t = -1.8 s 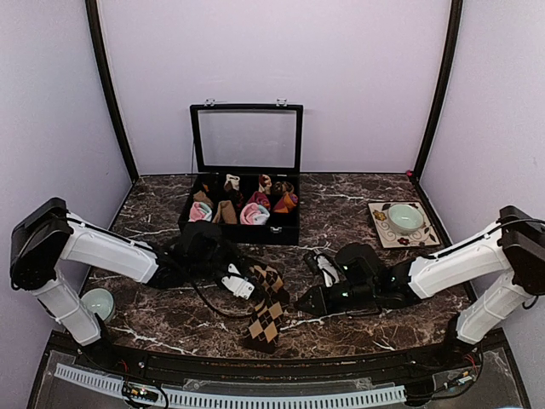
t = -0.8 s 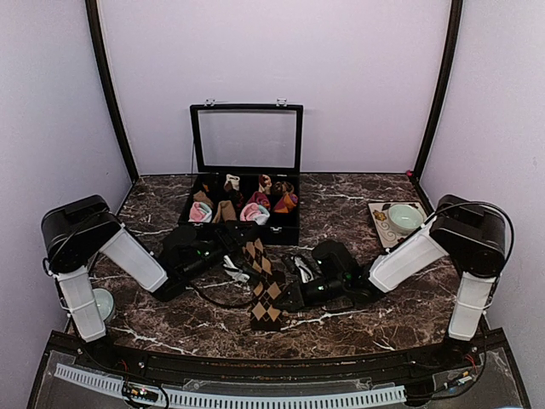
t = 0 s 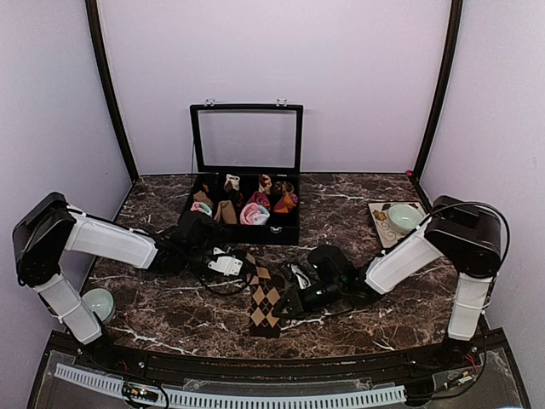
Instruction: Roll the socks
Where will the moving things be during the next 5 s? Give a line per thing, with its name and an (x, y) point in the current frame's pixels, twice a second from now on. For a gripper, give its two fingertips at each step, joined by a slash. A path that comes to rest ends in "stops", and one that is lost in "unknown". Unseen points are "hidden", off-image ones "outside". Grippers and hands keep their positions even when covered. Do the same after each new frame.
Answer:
left gripper: (244, 253)/(241, 257) (245, 255)/(242, 259) (247, 257)/(243, 260) (248, 259)/(244, 261) (249, 258)/(244, 260) (252, 253)/(247, 256) (257, 244)/(253, 247) (263, 240)/(253, 245) (248, 225)/(233, 233) (239, 248)/(220, 253) (232, 276)/(211, 277)
right gripper: (272, 312)/(275, 316) (273, 312)/(276, 316) (274, 312)/(277, 317) (275, 313)/(277, 317) (273, 313)/(275, 318) (268, 310)/(271, 315) (262, 306)/(265, 311) (264, 291)/(268, 296) (264, 265)/(267, 272) (266, 256)/(270, 264) (292, 262)/(308, 283)

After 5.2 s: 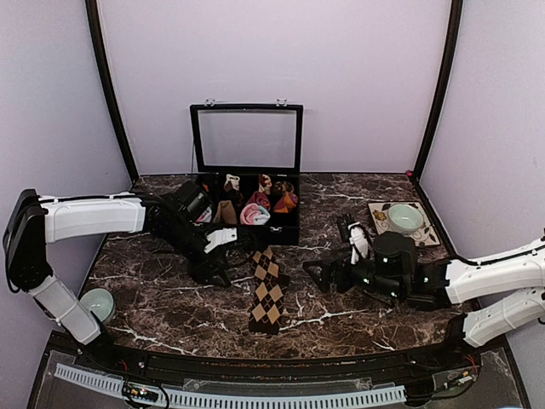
left gripper: (230, 283)/(209, 284) (215, 298)/(195, 299) (217, 297)/(196, 297) (213, 309)/(194, 307) (230, 318)/(211, 313) (247, 321)/(228, 316) (248, 325)/(228, 321) (248, 327)/(229, 323) (250, 325)/(231, 322) (252, 324)/(234, 321) (254, 322)/(240, 321)
right gripper: (303, 265)/(324, 291) (275, 311)/(288, 329) (264, 324)/(274, 337) (266, 323)/(272, 330) (268, 320)/(272, 325) (266, 319)/(270, 323) stops

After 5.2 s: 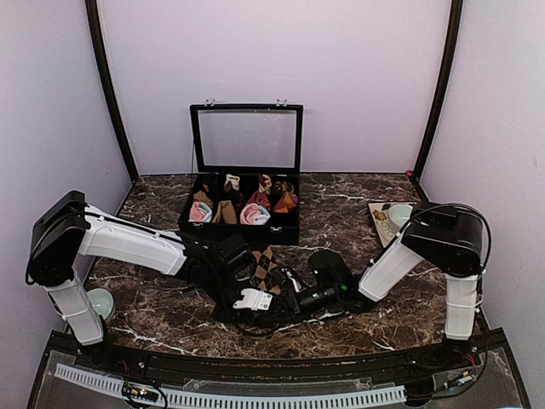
left gripper: (255, 322)/(242, 321) (260, 317)/(252, 317) (259, 317)/(254, 318) (260, 317)/(255, 318) (261, 317)/(255, 318) (261, 317)/(255, 318) (259, 315)/(252, 316) (253, 309)/(241, 307) (255, 313)/(240, 310) (257, 317)/(240, 313) (258, 323)/(240, 319)
right gripper: (268, 314)/(272, 320) (284, 313)/(293, 321) (294, 298)/(311, 317) (296, 304)/(316, 325) (278, 333)/(303, 349) (269, 325)/(290, 340) (271, 319)/(285, 332) (273, 320)/(283, 329) (275, 320)/(283, 327) stops

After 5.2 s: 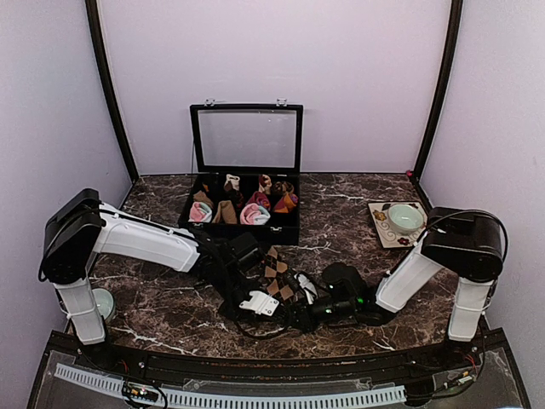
left gripper: (258, 325)/(239, 321) (262, 323)/(245, 321) (267, 317)/(256, 316) (268, 314)/(263, 314) (267, 318)/(262, 318) (266, 319)/(261, 319) (266, 316)/(260, 316) (265, 313)/(258, 313) (250, 293)/(238, 290) (235, 292)/(214, 288) (265, 312)/(246, 308)
right gripper: (278, 319)/(283, 324) (280, 321)/(286, 327) (298, 320)/(312, 333) (307, 325)/(329, 340) (287, 336)/(308, 347) (274, 330)/(292, 343) (272, 325)/(288, 338) (270, 320)/(284, 332) (270, 316)/(280, 324) (272, 314)/(278, 319) (278, 314)/(284, 319)

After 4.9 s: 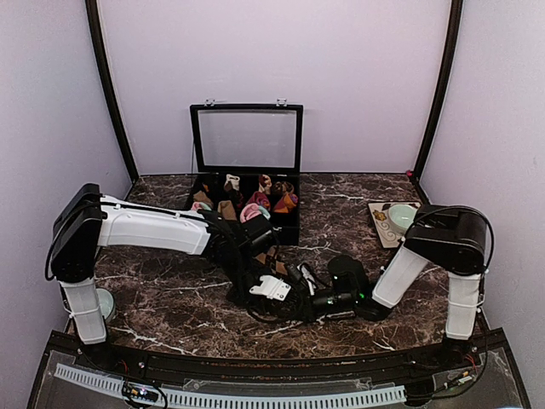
left gripper: (265, 312)/(245, 308) (267, 313)/(247, 309) (266, 316)/(247, 312) (267, 317)/(248, 313) (267, 318)/(247, 314) (267, 319)/(247, 315) (268, 318)/(249, 315) (270, 317)/(256, 315) stops
right gripper: (278, 314)/(284, 319) (278, 314)/(284, 319) (278, 314)/(284, 319) (278, 314)/(284, 319) (278, 314)/(284, 319) (278, 314)/(284, 319) (279, 314)/(284, 319) (284, 312)/(291, 319) (301, 311)/(315, 323) (318, 315)/(343, 334) (286, 339)/(310, 349)

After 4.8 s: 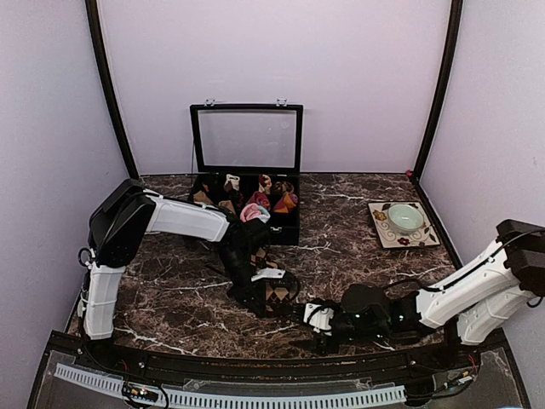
left gripper: (264, 314)/(259, 314) (262, 314)/(257, 314) (260, 317)/(254, 317) (245, 306)/(231, 305) (238, 297)/(217, 296) (251, 314)/(231, 311) (264, 314)/(244, 311) (267, 314)/(250, 310) (270, 315)/(260, 314) (272, 317)/(267, 318) (272, 320)/(266, 321)
right gripper: (290, 343)/(317, 353) (276, 331)/(296, 342) (272, 322)/(287, 332) (271, 318)/(281, 326) (270, 316)/(277, 321) (274, 313)/(279, 318) (274, 313)/(279, 318) (276, 313)/(281, 318) (300, 310)/(313, 325) (310, 316)/(331, 335) (296, 333)/(323, 346)

